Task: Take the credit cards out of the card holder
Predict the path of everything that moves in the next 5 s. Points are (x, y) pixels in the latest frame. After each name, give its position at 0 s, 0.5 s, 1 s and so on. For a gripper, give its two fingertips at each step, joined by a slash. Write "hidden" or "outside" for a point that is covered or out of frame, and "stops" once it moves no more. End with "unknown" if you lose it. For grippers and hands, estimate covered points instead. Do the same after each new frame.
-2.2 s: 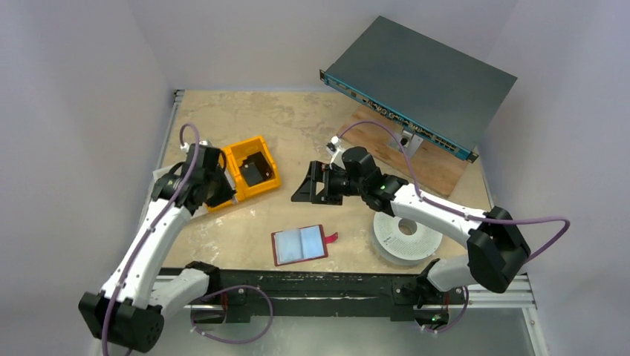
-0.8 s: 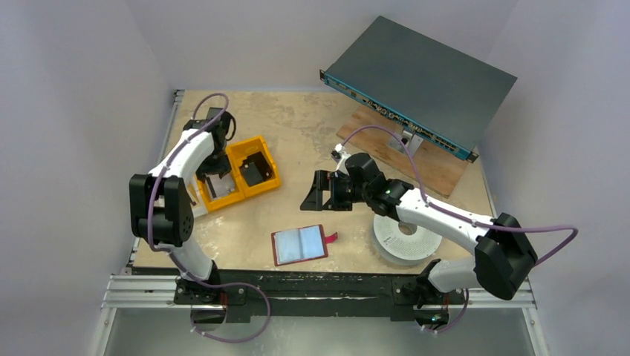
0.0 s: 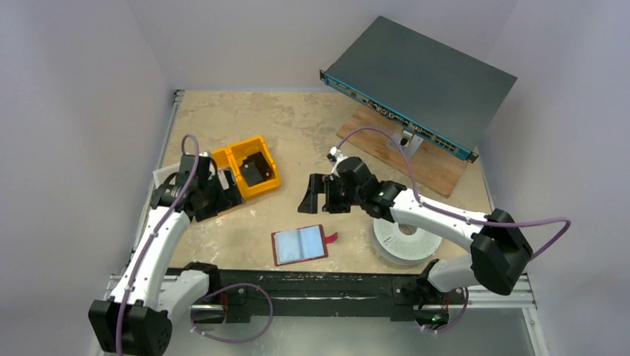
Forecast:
robot's left gripper: (217, 212)/(244, 201) (237, 241)/(260, 227) (242, 244)/(263, 229) (253, 244)/(271, 233) (276, 248)/(285, 244) (276, 251)/(284, 247) (281, 252)/(286, 249) (284, 247)/(285, 247) (282, 244)/(282, 244) (297, 244)/(299, 243) (306, 243)/(314, 240)
robot's right gripper: (299, 210)/(322, 209) (286, 239)/(309, 234) (285, 241)/(301, 236) (291, 240)/(294, 239) (292, 240)/(294, 240) (293, 240)/(294, 240) (293, 239)/(294, 239) (292, 239)/(294, 239) (288, 234)/(299, 233) (303, 216)/(314, 216) (311, 221)/(323, 220)

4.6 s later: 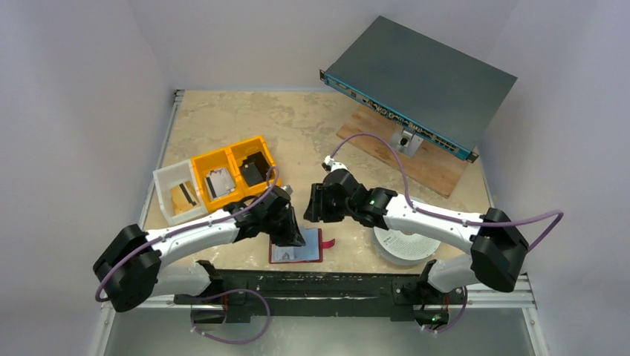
robot's left gripper: (301, 243)/(305, 243) (305, 243)/(316, 240) (293, 232)/(308, 227) (272, 238)/(279, 235) (274, 241)/(276, 240) (278, 244)/(278, 243) stops
robot's right gripper: (305, 216)/(317, 216) (312, 222)/(323, 221) (310, 222)/(321, 221) (295, 240)/(303, 239) (289, 242)/(296, 241) (287, 243)/(294, 243) (288, 242)/(296, 242) (294, 242)/(298, 243) stops

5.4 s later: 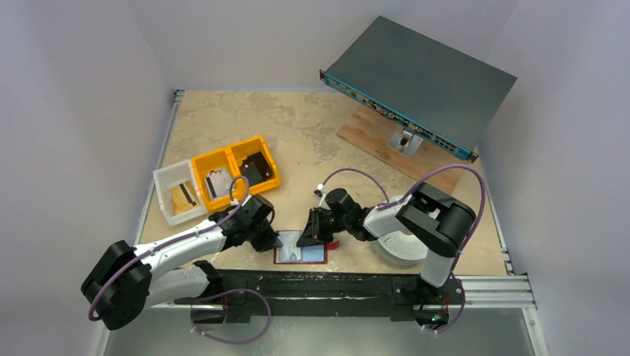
silver card with printed picture: (291, 247) (293, 246) (294, 245) (292, 244) (290, 244) (289, 245) (291, 244) (294, 243) (298, 241) (301, 240) (306, 236)
robot's right gripper: (297, 244)/(299, 245) (300, 243)/(301, 243) (303, 241)/(304, 241) (293, 241)/(294, 241) (294, 241)/(295, 241) (295, 240)/(296, 240) (298, 238)/(299, 238) (303, 237)/(304, 237) (296, 237)/(300, 237) (302, 237)/(303, 237) (313, 231)/(314, 232)

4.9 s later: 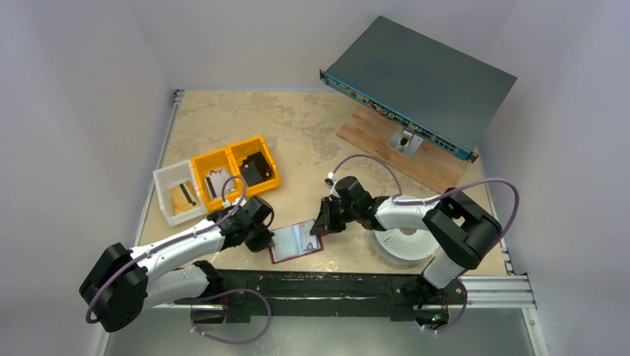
silver card with printed picture: (306, 237) (308, 230) (302, 223) (293, 215) (278, 207) (248, 198) (223, 185) (222, 183) (220, 183) (220, 183) hidden
robot's left gripper: (271, 243)/(272, 243) (266, 238)/(271, 235) (270, 225)/(289, 219) (285, 219)/(295, 216) (294, 217)/(294, 217) (257, 205)/(258, 204) (217, 177)/(218, 177) (213, 177)/(214, 177) (203, 176)/(220, 170) (225, 182)/(245, 173) (250, 209)/(270, 205)
robot's right gripper: (312, 232)/(313, 232) (311, 225)/(312, 225) (306, 219)/(307, 219) (294, 210)/(295, 210) (292, 208)/(299, 211) (301, 206)/(320, 206) (312, 216)/(333, 213) (317, 219)/(338, 214) (320, 221)/(341, 215) (321, 216)/(345, 212) (302, 221)/(328, 214)

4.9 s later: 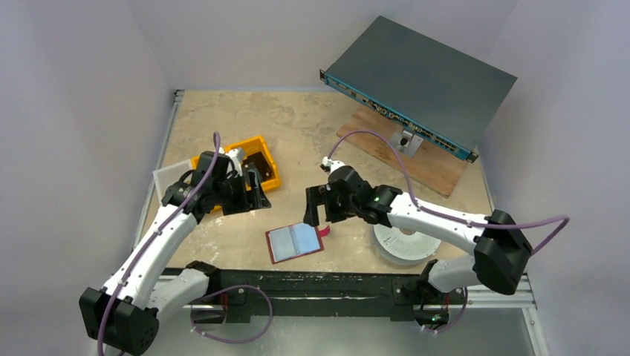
robot's left gripper: (250, 208)/(270, 204) (253, 207)/(273, 204) (249, 207)/(269, 203) (247, 208)/(267, 203) (247, 209)/(267, 204) (258, 228)/(273, 222) (266, 242)/(276, 237) (269, 244)/(278, 239) (271, 251)/(280, 247) (272, 248)/(273, 248) (270, 249)/(270, 249)
robot's right gripper: (305, 220)/(330, 213) (290, 229)/(312, 220) (280, 241)/(296, 234) (281, 247)/(295, 240) (284, 244)/(287, 243) (286, 244)/(287, 244) (285, 245)/(286, 244) (284, 245)/(285, 245) (284, 245)/(285, 245) (284, 245)/(286, 245) (277, 236)/(288, 233)

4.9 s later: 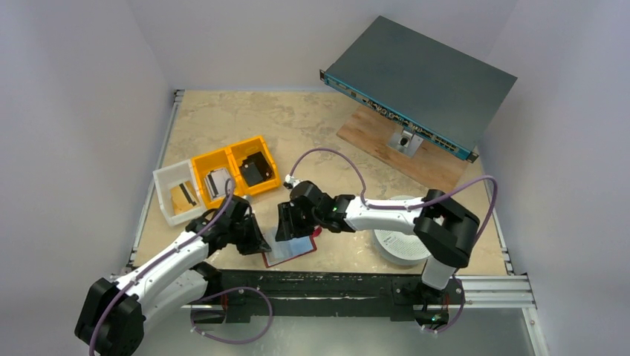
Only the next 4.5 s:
robot's left gripper: (270, 249)/(270, 248) (275, 244)/(276, 244) (283, 243)/(284, 243) (297, 238)/(301, 237) (299, 238)/(307, 236) (287, 228)/(297, 225) (265, 241)/(270, 239) (266, 245)/(268, 245) stops
robot's right gripper: (277, 238)/(288, 236) (303, 230)/(312, 228) (310, 235)/(313, 234) (310, 234)/(312, 234) (311, 235)/(314, 234) (309, 230)/(315, 229) (283, 240)/(290, 238) (280, 249)/(286, 247) stops

